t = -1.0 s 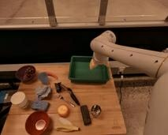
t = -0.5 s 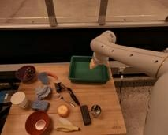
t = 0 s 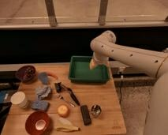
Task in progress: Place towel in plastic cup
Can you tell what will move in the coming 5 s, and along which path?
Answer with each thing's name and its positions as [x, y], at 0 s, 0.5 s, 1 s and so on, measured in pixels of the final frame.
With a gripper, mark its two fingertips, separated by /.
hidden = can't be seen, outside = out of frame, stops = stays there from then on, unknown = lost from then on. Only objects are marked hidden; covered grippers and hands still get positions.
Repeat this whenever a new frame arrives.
robot's right gripper: [91, 69]/[105, 65] [91, 69]/[105, 65] [91, 69]/[105, 65] [84, 67]/[98, 62] [69, 64]/[81, 57] [63, 66]/[74, 58] [61, 67]/[72, 58] [50, 79]/[60, 69] [37, 87]/[47, 75] [35, 88]/[44, 75] [35, 91]/[44, 80]

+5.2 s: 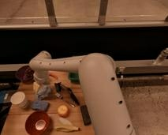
crumpled light blue towel: [43, 92] [43, 92] [43, 93] [43, 93] [41, 90] [36, 80] [35, 74] [37, 73] [39, 72] [40, 73] [40, 75]
robot's right gripper: [36, 92]/[46, 82] [38, 94]/[48, 84] [40, 95]/[50, 86] [44, 94]/[47, 90] [44, 90]/[45, 89] [39, 81]/[40, 80] [36, 67]/[37, 66] [41, 67]/[41, 67] [42, 73]/[43, 72] [42, 76]/[46, 71] [38, 79]/[47, 69]

